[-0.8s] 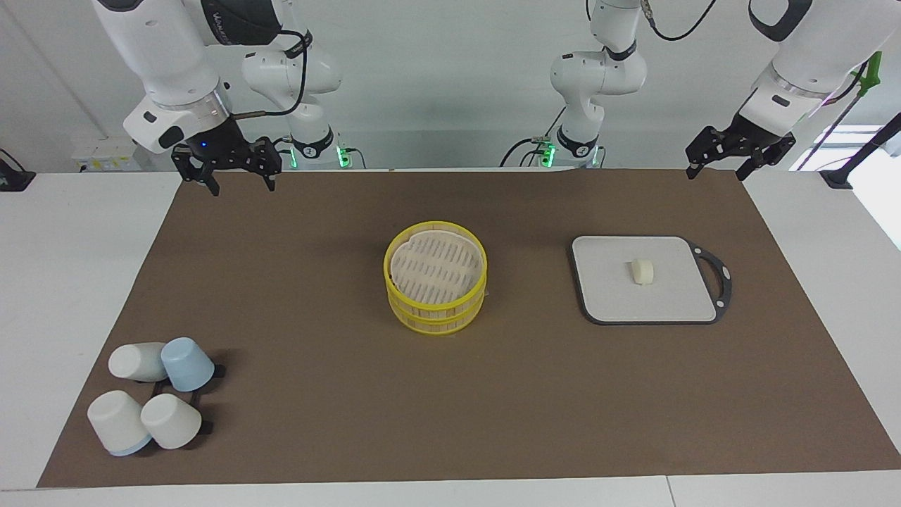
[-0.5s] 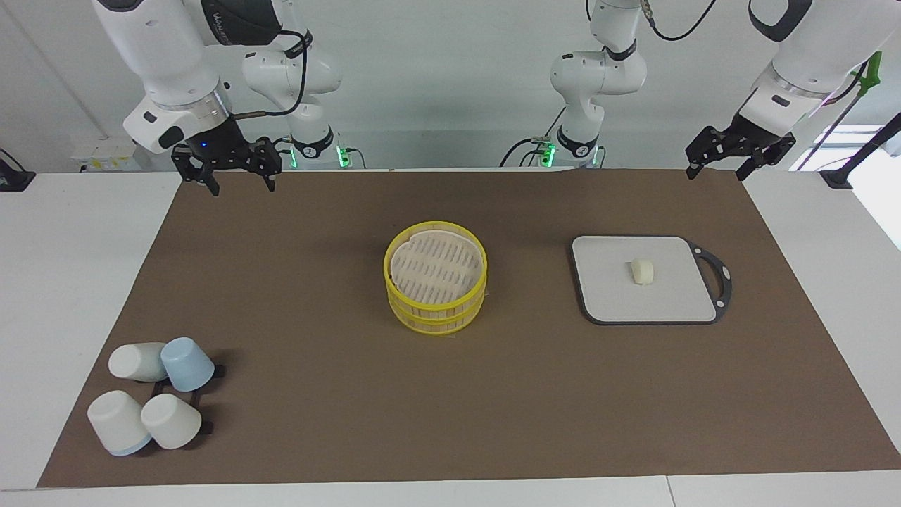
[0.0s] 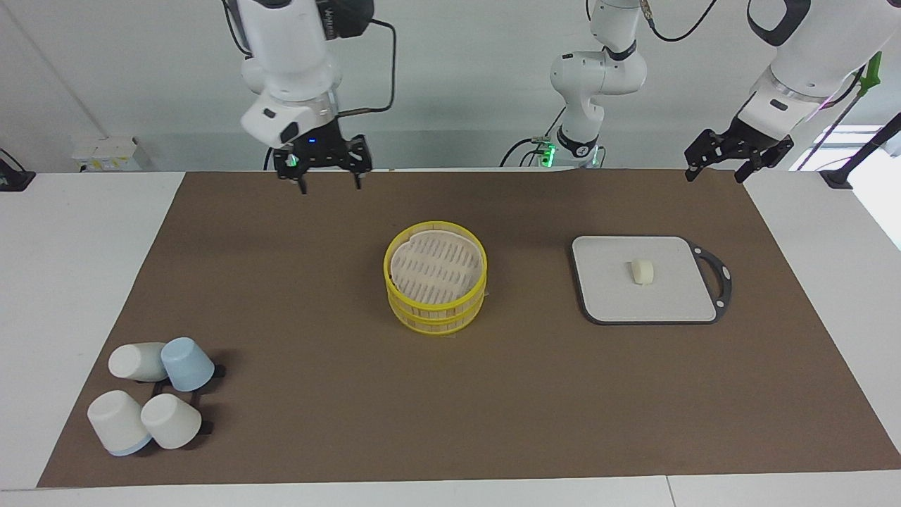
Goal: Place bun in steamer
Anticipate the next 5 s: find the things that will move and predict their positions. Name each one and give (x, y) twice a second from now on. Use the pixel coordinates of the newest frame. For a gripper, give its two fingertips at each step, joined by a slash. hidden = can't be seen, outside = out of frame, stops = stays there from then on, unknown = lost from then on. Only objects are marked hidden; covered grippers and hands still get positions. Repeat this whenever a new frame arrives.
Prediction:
yellow-rimmed steamer lid: (435, 269) (435, 269) (435, 269) (434, 269) (396, 268) (306, 268) (256, 269) (258, 269) (260, 270) (352, 268) (428, 266)
small white bun: (642, 270) (642, 270) (642, 270) (641, 271) (644, 271) (592, 274) (489, 278) (453, 285) (451, 287) hidden hidden
robot's left gripper: (693, 178)/(738, 178) (655, 223)/(694, 223) (623, 254)/(658, 254) (621, 264)/(654, 264) (632, 269)/(642, 269) (601, 261)/(611, 259) (461, 273)/(472, 272) (443, 284)/(453, 283) (453, 271)/(489, 264) (622, 213)/(661, 205) (677, 200)/(720, 198)
robot's right gripper: (306, 191)/(355, 187) (458, 236)/(500, 234) (465, 254)/(504, 250) (472, 254)/(490, 252) (462, 257)/(467, 256) (335, 247)/(340, 246) (315, 250)/(320, 248) (315, 249)/(319, 248) (316, 249)/(320, 248) (453, 244)/(457, 243) (468, 259)/(472, 258)

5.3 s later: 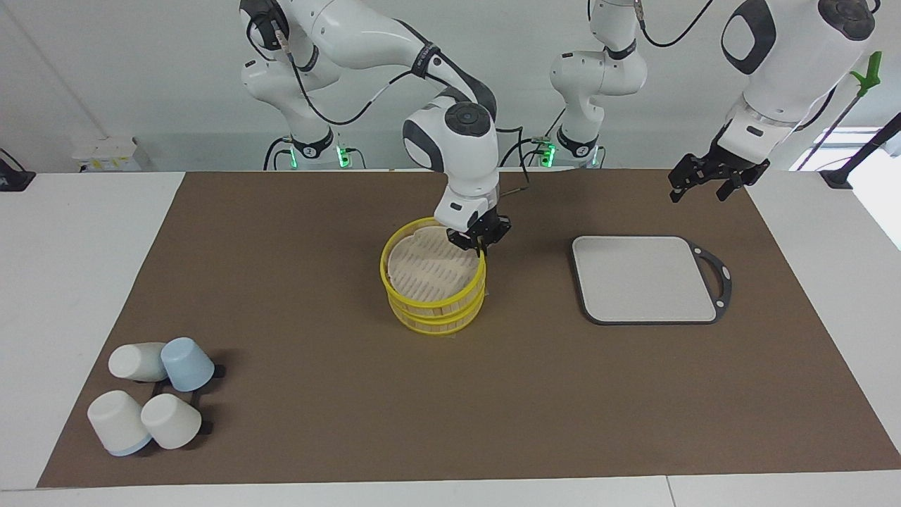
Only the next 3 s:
robot's left gripper: (677, 199)/(720, 197) (683, 196)/(726, 194) (683, 190)/(727, 188) (688, 184)/(733, 182) stops
robot's right gripper: (480, 256)/(484, 255) (483, 264)/(487, 263) (479, 266)/(499, 260) (451, 258)/(484, 252) (306, 229)/(354, 231) (277, 193)/(327, 195) (245, 204)/(296, 204)

